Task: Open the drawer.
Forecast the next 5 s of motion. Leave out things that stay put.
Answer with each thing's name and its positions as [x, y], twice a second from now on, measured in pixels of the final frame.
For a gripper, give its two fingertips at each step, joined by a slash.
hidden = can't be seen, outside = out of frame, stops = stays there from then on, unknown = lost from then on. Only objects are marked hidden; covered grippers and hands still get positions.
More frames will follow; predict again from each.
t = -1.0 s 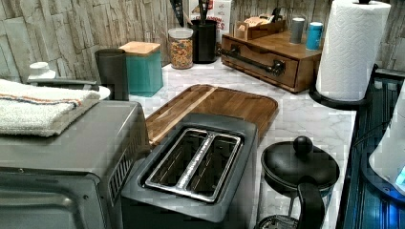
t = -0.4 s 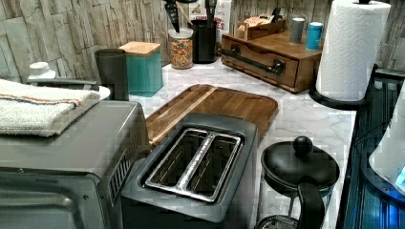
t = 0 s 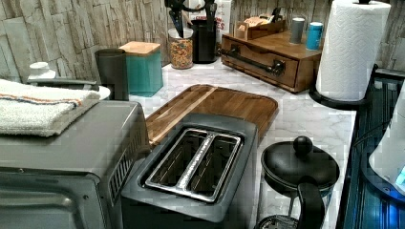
wooden drawer with black handle: [276, 56] [276, 56] [276, 56] [276, 56] [276, 56] [276, 56] [276, 56] [276, 56] [275, 56] [271, 57] [254, 63]
black robot gripper: [182, 37]/[210, 31] [190, 47]/[216, 40] [206, 48]/[230, 41] [216, 46]/[238, 39] [224, 46]/[245, 39] [228, 54]/[249, 45] [233, 71]/[251, 61] [232, 78]/[250, 69] [228, 77]/[248, 68] [222, 77]/[243, 69] [201, 81]/[225, 73]

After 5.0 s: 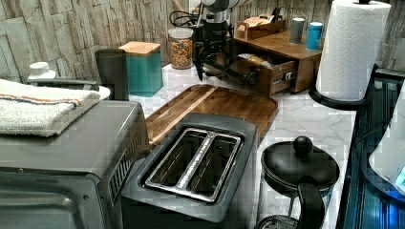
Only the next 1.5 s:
wooden drawer with black handle: [254, 63] [241, 67] [235, 68] [235, 68]
black robot gripper: [201, 81]/[225, 73] [185, 85]/[210, 77] [178, 85]/[204, 78] [178, 84]/[204, 78]

